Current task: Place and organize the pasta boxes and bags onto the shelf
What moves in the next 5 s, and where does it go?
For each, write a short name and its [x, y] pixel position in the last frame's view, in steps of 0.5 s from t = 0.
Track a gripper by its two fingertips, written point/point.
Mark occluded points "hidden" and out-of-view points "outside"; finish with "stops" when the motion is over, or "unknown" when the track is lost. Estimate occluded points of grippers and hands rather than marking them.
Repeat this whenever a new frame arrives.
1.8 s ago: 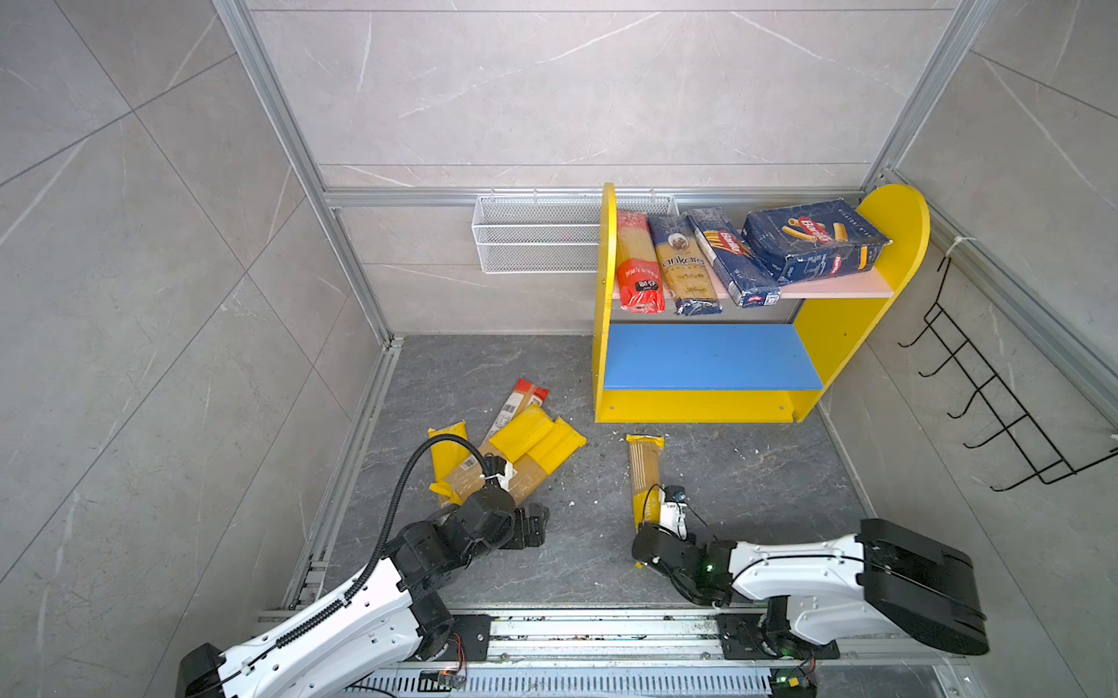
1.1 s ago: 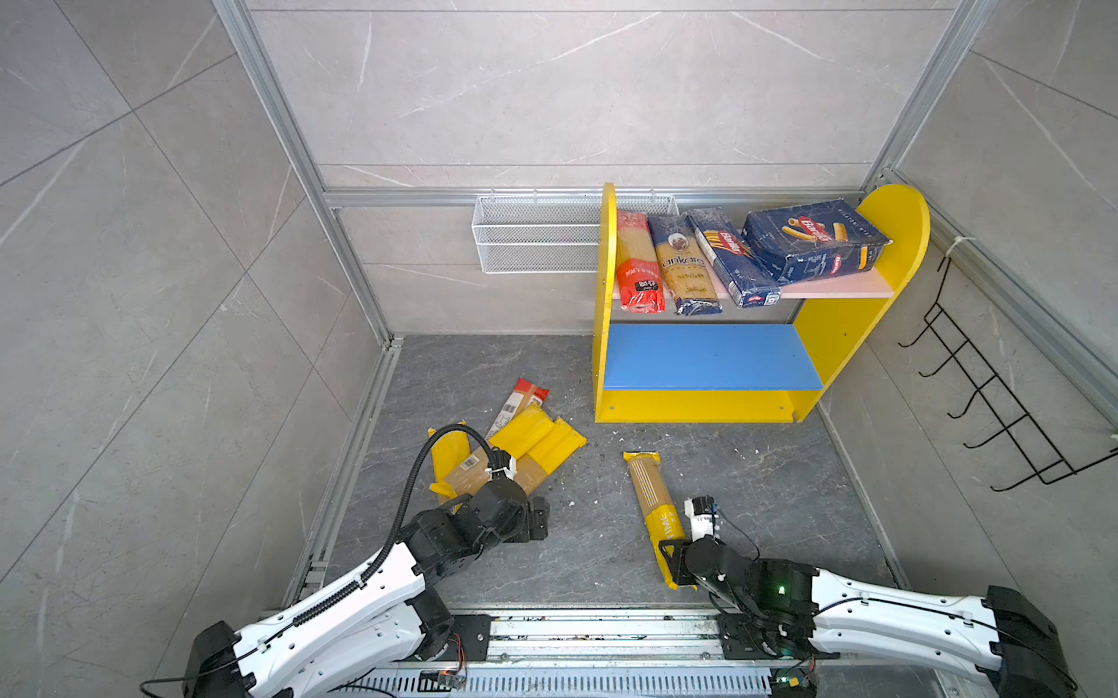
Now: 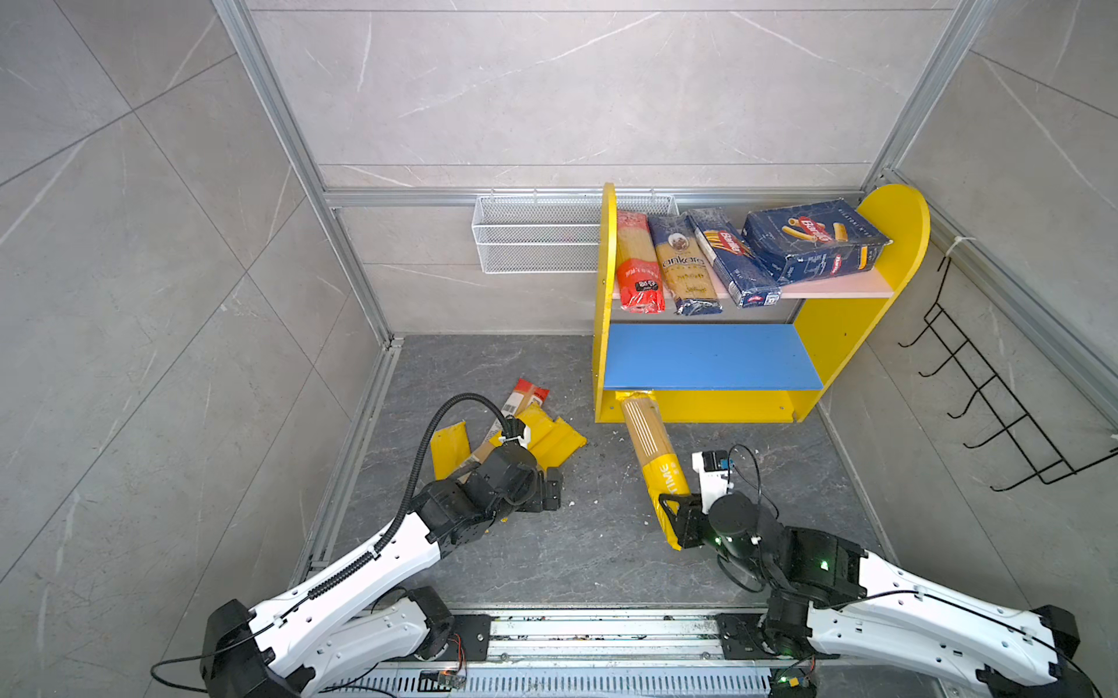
yellow spaghetti bag 1: [657, 466] [650, 404] [630, 362] [620, 359] stops
yellow spaghetti bag 2: [531, 469] [531, 469] [531, 469] [531, 469] [531, 469] [531, 469] [531, 469] [531, 469] [538, 471] [563, 474] [590, 476]
yellow spaghetti bag 3: [498, 454] [498, 454] [498, 454] [498, 454] [498, 454] [498, 454] [498, 454] [499, 455] [510, 460] [533, 473] [557, 487]
left gripper: [559, 504]/[561, 475] [556, 486]/[557, 457] [550, 476]/[551, 446] [547, 476]/[547, 446] [539, 484]/[540, 454] [527, 493]/[525, 465] [499, 483]/[498, 456] [483, 469]/[484, 444] [511, 477]/[507, 453] [539, 497]/[535, 471] [564, 517]/[562, 489]
right gripper: [660, 501]/[690, 494] [647, 429]/[675, 422] [625, 381]/[647, 374] [610, 365]/[632, 355] [621, 381]/[634, 367] [624, 443]/[624, 420] [610, 495]/[599, 471] [598, 514]/[583, 491] [600, 518]/[585, 495] [608, 522]/[594, 500] [617, 527]/[604, 504]

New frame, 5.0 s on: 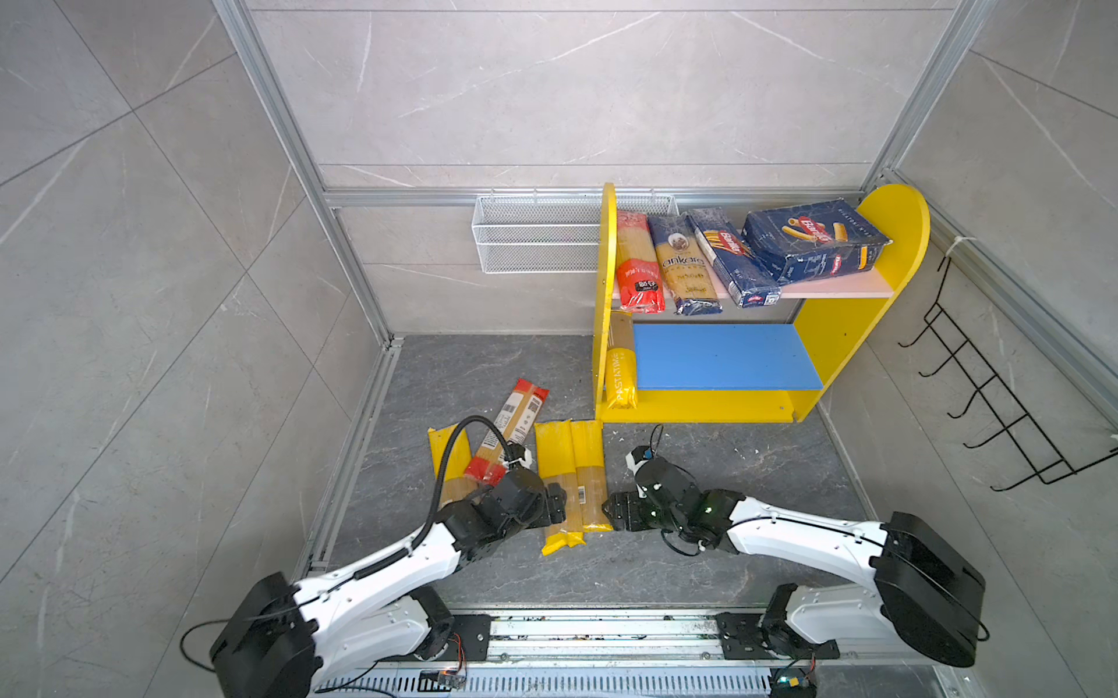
yellow spaghetti bag 2: [590, 476] [590, 476] [588, 475] [588, 475] [599, 481] [601, 483] [601, 483] [597, 478] [598, 495] [628, 517] [657, 527]
left gripper: [564, 517]/[562, 489] [533, 532]/[530, 504] [519, 543]/[514, 513] [517, 543]/[513, 514] [518, 539]/[515, 510] [516, 539]/[513, 511] [508, 545]/[505, 515] [505, 548]/[502, 517] [506, 545]/[503, 514] [515, 535]/[510, 503] [531, 518]/[526, 487]
right gripper: [617, 527]/[604, 504] [587, 516]/[584, 490] [567, 513]/[565, 485] [575, 517]/[571, 487] [589, 522]/[587, 494] [588, 526]/[585, 498] [580, 521]/[603, 512] [577, 517]/[608, 515] [590, 526]/[618, 522] [629, 544]/[655, 536] [662, 555]/[688, 544]

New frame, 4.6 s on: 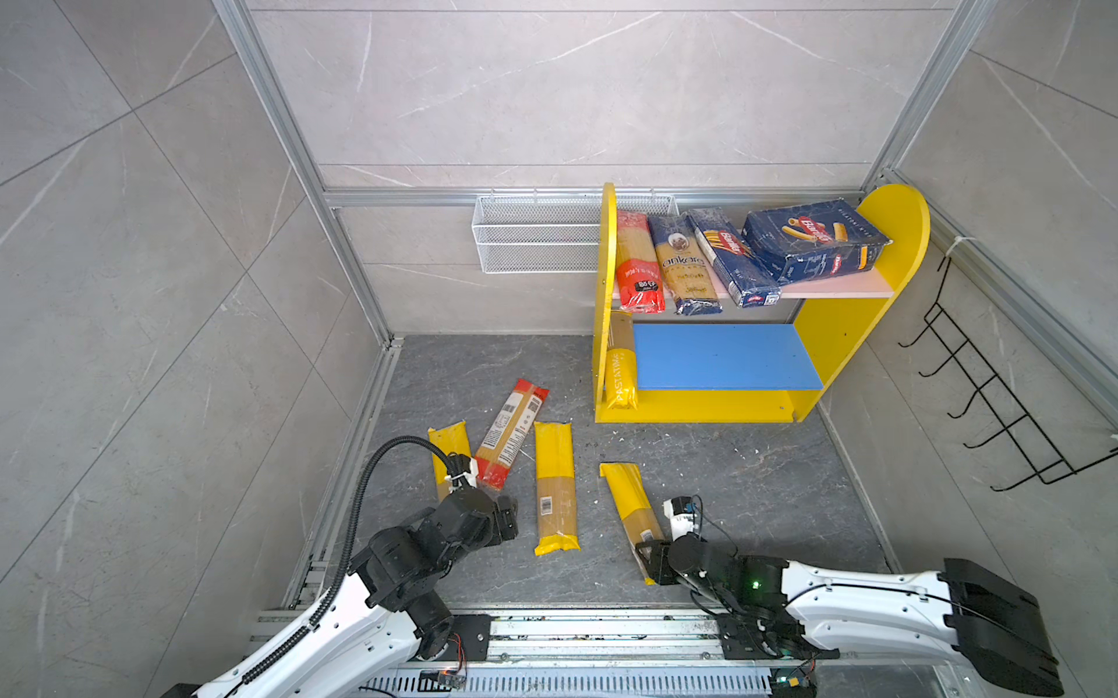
yellow spaghetti bag 2: [636, 522] [663, 525] [686, 506] [695, 466] [683, 415] [666, 370] [658, 350] [653, 354] stops
left gripper: [517, 532]/[512, 501] [534, 515]/[529, 483] [547, 500]/[544, 467] [549, 483]/[547, 450] [539, 466]/[534, 435] [528, 457]/[521, 425] [525, 454]/[518, 423] [523, 455]/[516, 425] [521, 458]/[515, 428] [516, 469]/[511, 439] [508, 491]/[503, 460]
right gripper: [638, 548]/[664, 539] [667, 553]/[694, 543] [689, 536]/[720, 527] [694, 497]/[726, 489] [677, 441]/[707, 435] [661, 392]/[686, 385] [654, 373]/[677, 364] [647, 371]/[670, 361] [644, 369]/[666, 359] [637, 403]/[651, 389] [612, 492]/[612, 468]

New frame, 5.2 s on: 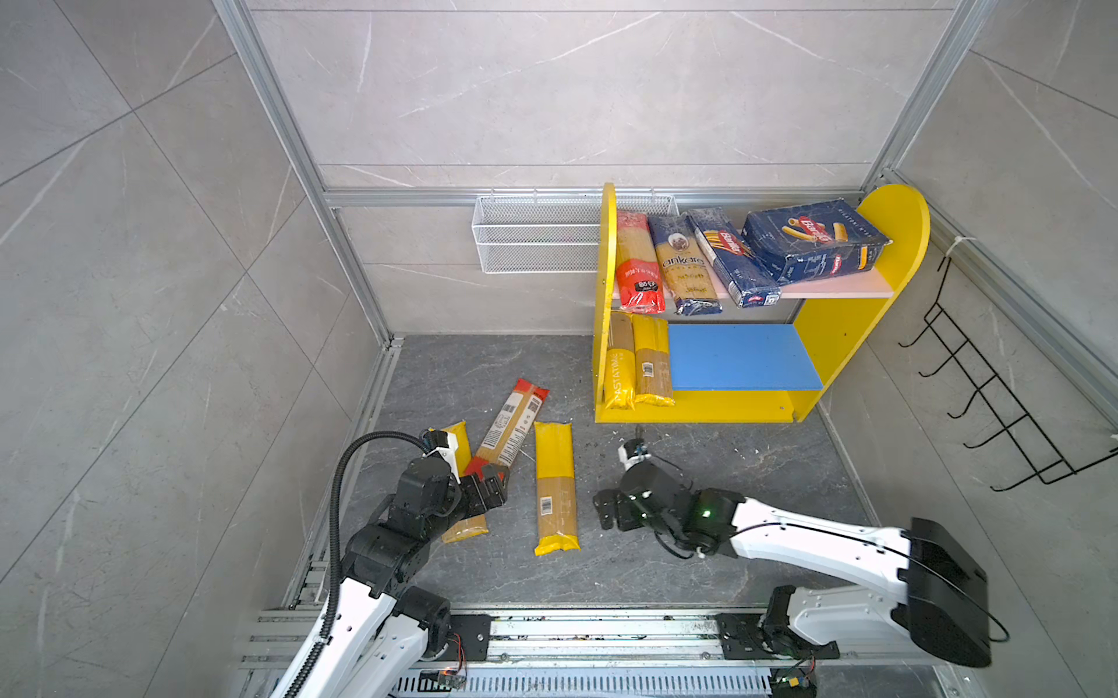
yellow spaghetti bag 3: [556, 487] [556, 487] [554, 486] [550, 481] [558, 485] [570, 500] [586, 507] [604, 500] [629, 489] [684, 465] [710, 431]
left gripper: [505, 499]/[500, 468] [495, 506]/[489, 475] [492, 508]/[487, 477] [489, 512]/[484, 480] [491, 512]/[485, 479] [494, 507]/[489, 476] [497, 502]/[492, 471] [499, 497]/[494, 466] [504, 489]/[499, 459] [515, 469]/[509, 439] [524, 453]/[519, 424]
right gripper: [603, 527]/[596, 499] [542, 544]/[545, 519] [530, 527]/[565, 521] [531, 519]/[564, 516] [554, 518]/[580, 511] [571, 527]/[597, 518] [591, 534]/[617, 524] [613, 531]/[641, 521] [639, 524]/[671, 514] [688, 502]/[722, 494] [707, 470]/[740, 463]

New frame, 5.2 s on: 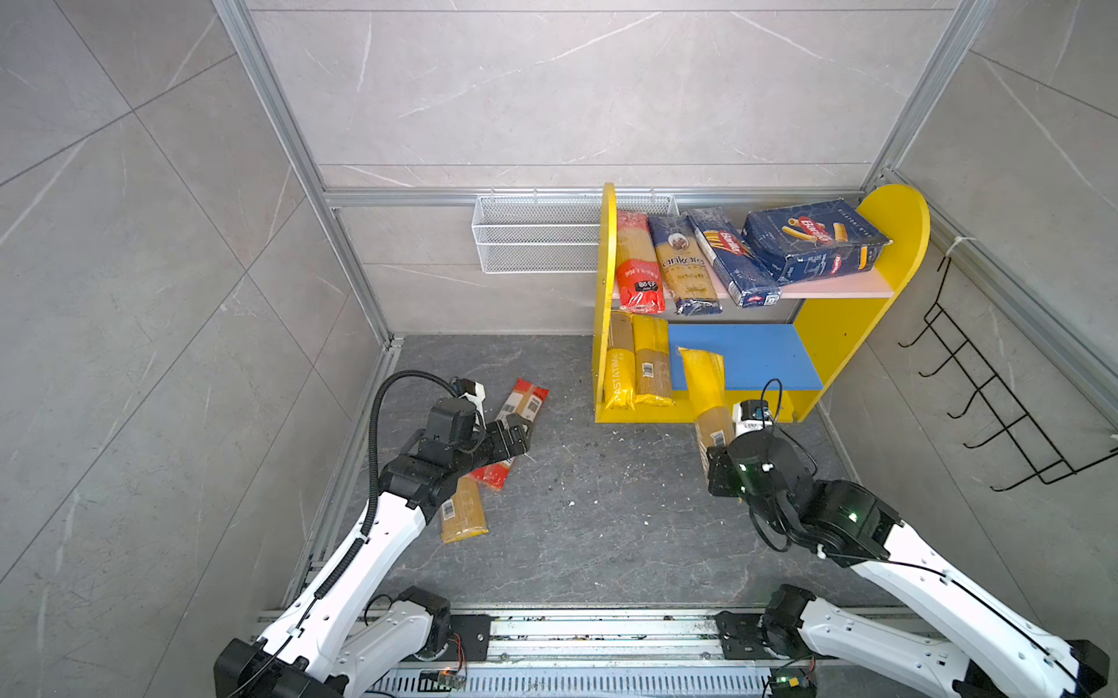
yellow spaghetti bag 3: [713, 415] [704, 382] [695, 358] stops
red-ended spaghetti bag: [507, 431] [507, 431] [507, 431] [507, 431] [507, 431] [507, 431] [507, 431] [507, 431] [517, 432] [528, 434] [536, 435]
left gripper: [528, 448]/[522, 419] [531, 443]/[524, 414] [529, 436]/[524, 408] [529, 434]/[524, 405] [526, 440]/[521, 411] [517, 461]/[512, 431] [519, 455]/[514, 431] [517, 448]/[512, 426] [523, 461]/[517, 435] [528, 473]/[523, 444] [530, 484]/[525, 453]
right gripper: [707, 454]/[739, 447] [697, 408]/[725, 401] [690, 384]/[715, 375] [683, 369]/[705, 357] [686, 378]/[699, 360] [706, 421]/[702, 396] [669, 466]/[650, 436] [657, 468]/[638, 440] [636, 483]/[620, 455] [616, 498]/[601, 471] [592, 506]/[583, 480]

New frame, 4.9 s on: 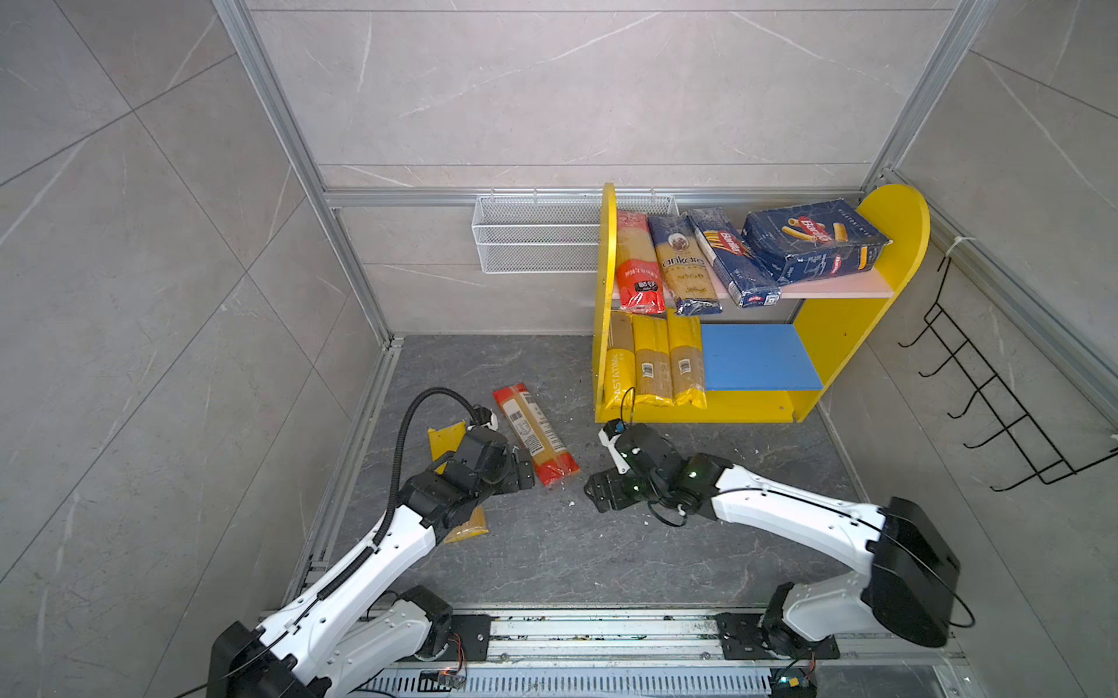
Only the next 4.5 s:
red-ended spaghetti bag: [536, 435] [535, 435] [533, 435] [530, 435] [526, 436] [536, 454] [546, 471] [540, 468] [555, 483] [575, 502]
left gripper: [533, 483]/[528, 452] [519, 488]/[515, 455] [506, 493]/[502, 458] [507, 495]/[504, 460] [499, 504]/[498, 466] [493, 512]/[494, 473] [489, 519]/[492, 479] stops
right gripper: [599, 510]/[587, 483] [566, 491]/[569, 468] [532, 471]/[550, 453] [533, 475]/[554, 460] [530, 481]/[554, 467] [537, 507]/[562, 492] [543, 529]/[570, 515] [533, 515]/[562, 506] [559, 522]/[584, 511] [588, 534]/[611, 522]

